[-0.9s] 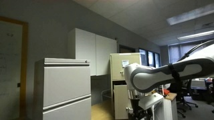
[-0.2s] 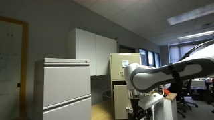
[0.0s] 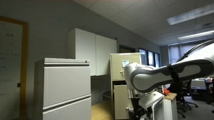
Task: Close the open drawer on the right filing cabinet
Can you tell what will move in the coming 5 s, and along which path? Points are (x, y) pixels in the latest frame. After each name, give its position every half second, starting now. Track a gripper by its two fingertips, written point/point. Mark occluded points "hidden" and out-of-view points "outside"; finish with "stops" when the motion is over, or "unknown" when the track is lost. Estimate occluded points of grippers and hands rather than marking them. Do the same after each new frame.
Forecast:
beige filing cabinet drawer: (133, 102) (133, 102) (133, 102) (131, 98) (129, 96) (129, 95) (129, 95) (128, 94) stops
gripper: outside (141, 100)/(134, 105) (126, 95)/(125, 97) (123, 94)/(123, 94) (124, 89)/(124, 89) (125, 88)/(125, 89) (130, 89)/(130, 89) (129, 88)/(129, 88) stops

